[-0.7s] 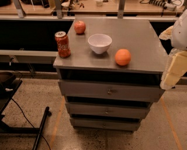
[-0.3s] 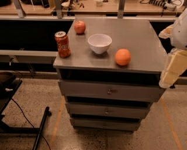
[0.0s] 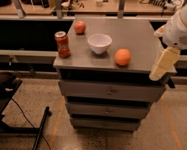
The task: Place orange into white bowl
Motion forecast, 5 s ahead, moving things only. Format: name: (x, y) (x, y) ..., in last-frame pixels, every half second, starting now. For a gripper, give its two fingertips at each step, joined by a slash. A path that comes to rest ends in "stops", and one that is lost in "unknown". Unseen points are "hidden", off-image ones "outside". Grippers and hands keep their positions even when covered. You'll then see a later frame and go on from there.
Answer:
orange: (123, 57) (123, 57) (123, 57) (123, 57) (123, 57) (122, 58) (122, 59) (122, 59) (118, 48) (112, 30) (109, 25)
robot gripper: (153, 78)/(155, 34) (135, 65)/(143, 31) (126, 63)/(135, 33) (122, 66)/(131, 37) (119, 69)/(126, 42) (117, 68)/(122, 47) (115, 67)/(119, 53) (116, 66)/(118, 54) (112, 54)/(115, 42) (106, 36)/(109, 23) (102, 31)/(106, 19)

